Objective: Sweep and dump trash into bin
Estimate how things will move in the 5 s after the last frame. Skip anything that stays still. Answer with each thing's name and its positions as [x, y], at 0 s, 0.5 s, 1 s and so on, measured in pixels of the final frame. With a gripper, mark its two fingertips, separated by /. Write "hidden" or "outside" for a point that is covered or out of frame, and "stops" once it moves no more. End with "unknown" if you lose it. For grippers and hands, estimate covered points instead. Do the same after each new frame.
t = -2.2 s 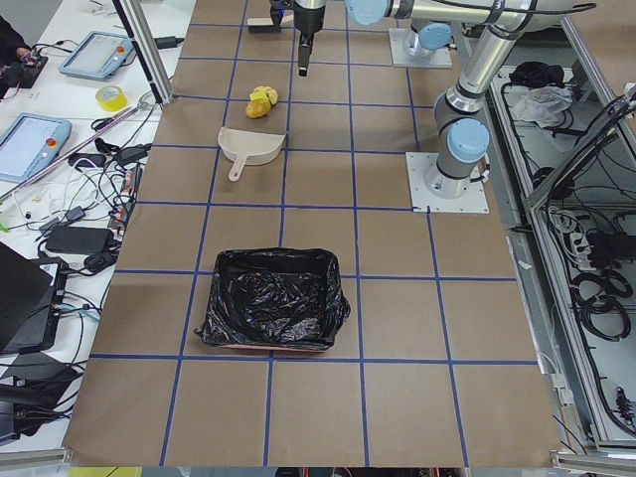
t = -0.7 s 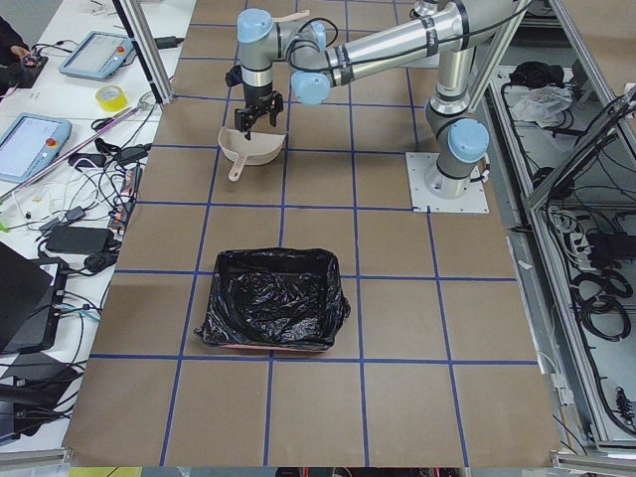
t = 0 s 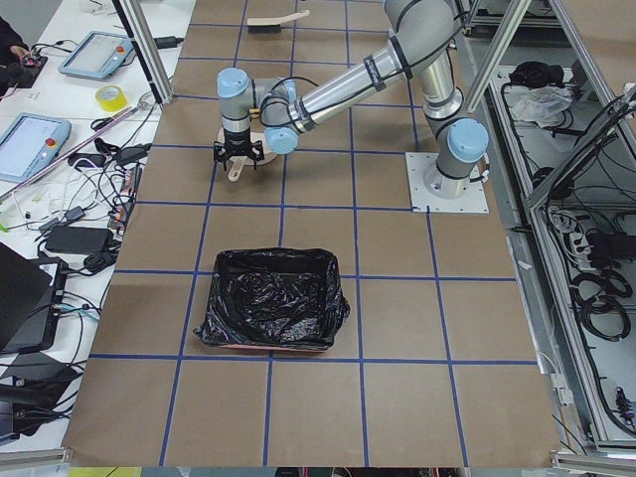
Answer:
beige dustpan: [250, 148] [250, 148] [247, 144] [243, 140] stops
hand brush with black bristles: [271, 23] [271, 23] [271, 23] [271, 23] [271, 22] [269, 19] [266, 28] [271, 49] [274, 64] hidden hidden
robot's left gripper: [227, 170]/[254, 169] [225, 172]/[250, 172] [232, 174]/[243, 174] [236, 171]/[238, 171] [236, 169]/[239, 169] stops
robot's right gripper: [303, 4]/outside [301, 16]/[298, 6] [302, 23]/[299, 13] [301, 26]/[299, 17] [300, 25]/[299, 21] [297, 22]/[297, 19] [291, 32]/[291, 29] [297, 55]/[298, 52] [307, 73]/[309, 70] [310, 89]/[312, 86] [297, 103]/[300, 100]

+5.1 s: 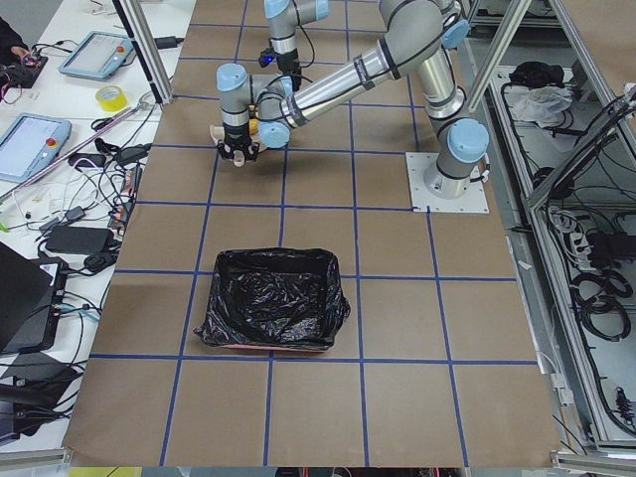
beige dustpan: [242, 135] [242, 135] [241, 135] [241, 135] [241, 134] [241, 134] [239, 136] [236, 137] [224, 137] [207, 139] [209, 168]
hand brush with black bristles: hidden hidden hidden hidden hidden [260, 35] [265, 18] [267, 12] [268, 14] [269, 19] [269, 20]
yellow sponge piece: hidden hidden hidden hidden hidden hidden hidden hidden hidden [195, 138] [203, 169]
pale curved croissant: hidden hidden hidden hidden hidden hidden hidden hidden hidden [196, 126] [203, 156]
robot's left gripper: [239, 167]/[242, 167] [239, 167]/[241, 167] [238, 166]/[240, 166] [238, 165]/[240, 165] [238, 165]/[240, 165] [237, 164]/[239, 164] [236, 166]/[238, 166] [236, 165]/[239, 165] [232, 166]/[234, 166] [220, 166]/[223, 166] [226, 206]/[229, 205]
robot's right gripper: [296, 106]/[298, 102] [293, 121]/[296, 118] [293, 128]/[296, 126] [291, 116]/[294, 113] [290, 85]/[294, 82] [287, 49]/[289, 45] [295, 19]/[296, 16] [296, 14]/[297, 11] [295, 20]/[295, 17] stops

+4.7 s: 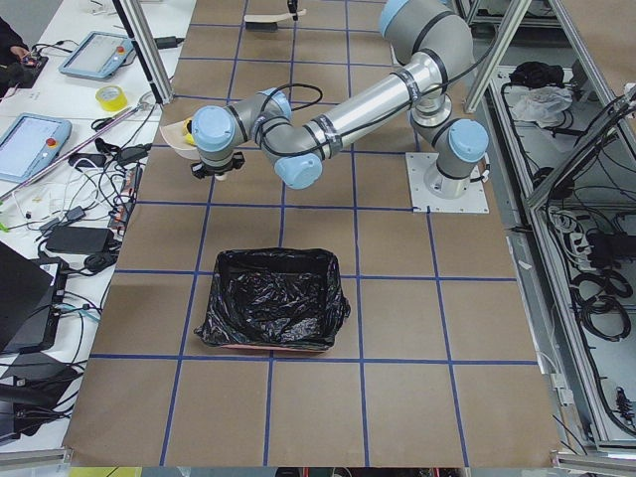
beige dustpan: [202, 139] [213, 183] [234, 233] [254, 276] [264, 293] [270, 299] [272, 298] [259, 271] [245, 243] [230, 210] [214, 169]
orange-brown potato: hidden hidden hidden [277, 296] [280, 296] [284, 297] [288, 297] [289, 294] stops
yellow sponge piece: [195, 138] [207, 184] [229, 236] [248, 278] hidden hidden hidden hidden hidden [260, 303] [260, 303]
pale curved croissant: [196, 126] [207, 171] [229, 220] [249, 262] hidden hidden hidden hidden hidden [272, 280] [272, 280]
robot's left gripper: [218, 172]/[221, 172] [233, 227]/[236, 226] [261, 288]/[264, 287] [273, 336]/[276, 335] [287, 362]/[290, 361] [277, 354]/[281, 354] [255, 351]/[259, 351] [242, 330]/[246, 331] [223, 296]/[227, 297] [199, 222]/[202, 223] [196, 187]/[199, 187]
robot's right gripper: [295, 24]/[296, 21] [296, 24]/[296, 22] [295, 26]/[296, 22] [293, 20]/[295, 10] outside outside outside outside outside outside outside

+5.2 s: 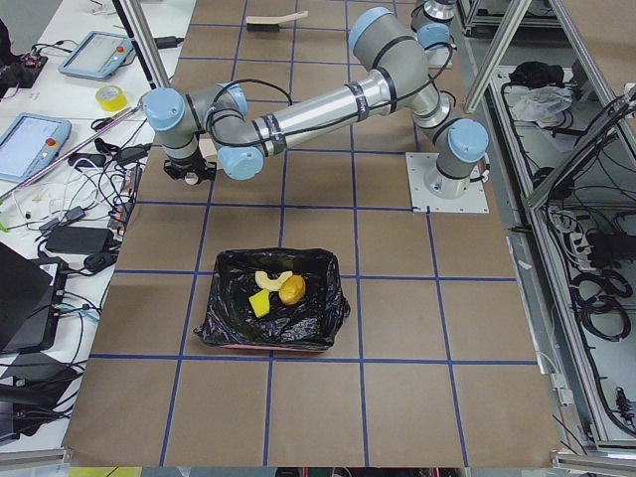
beige dustpan: [207, 151] [218, 147] [230, 142] [242, 145] stops
robot's left gripper: [198, 177]/[201, 177] [215, 173]/[218, 173] [223, 168]/[225, 168] [232, 172]/[235, 172] [235, 172]/[242, 173] [211, 145]/[239, 143] [223, 87]/[250, 75] [252, 50]/[269, 34] [287, 46]/[295, 28] [304, 60]/[309, 42] [308, 64]/[313, 46]

